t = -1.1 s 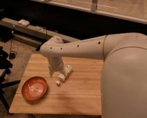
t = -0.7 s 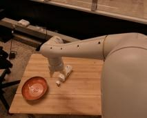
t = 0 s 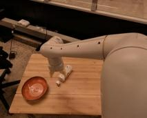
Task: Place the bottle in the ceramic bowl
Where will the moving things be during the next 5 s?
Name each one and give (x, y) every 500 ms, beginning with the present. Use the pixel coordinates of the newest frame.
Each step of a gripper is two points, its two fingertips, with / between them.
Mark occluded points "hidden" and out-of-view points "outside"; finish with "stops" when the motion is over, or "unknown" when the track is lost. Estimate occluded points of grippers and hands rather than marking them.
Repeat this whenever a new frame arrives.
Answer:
robot's right gripper: (52, 78)/(66, 77) (52, 78)/(66, 77) (52, 78)/(66, 77) (52, 78)/(66, 76) (51, 75)/(63, 74) (54, 72)/(66, 71) (56, 73)/(67, 72) (58, 73)/(70, 72) (60, 73)/(71, 73) (59, 74)/(71, 74) (58, 76)/(69, 75)

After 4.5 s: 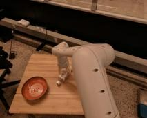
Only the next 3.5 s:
clear plastic bottle with white cap: (65, 75) (64, 75) (62, 76) (55, 79) (48, 82) (38, 85) (36, 86) (37, 86)
robot's right gripper: (59, 74)/(71, 74) (58, 76)/(69, 75) (62, 75)/(65, 75) (59, 75)/(60, 75) (50, 79)/(51, 79) (36, 84)/(38, 83) (29, 89)/(39, 81) (28, 90)/(41, 80)

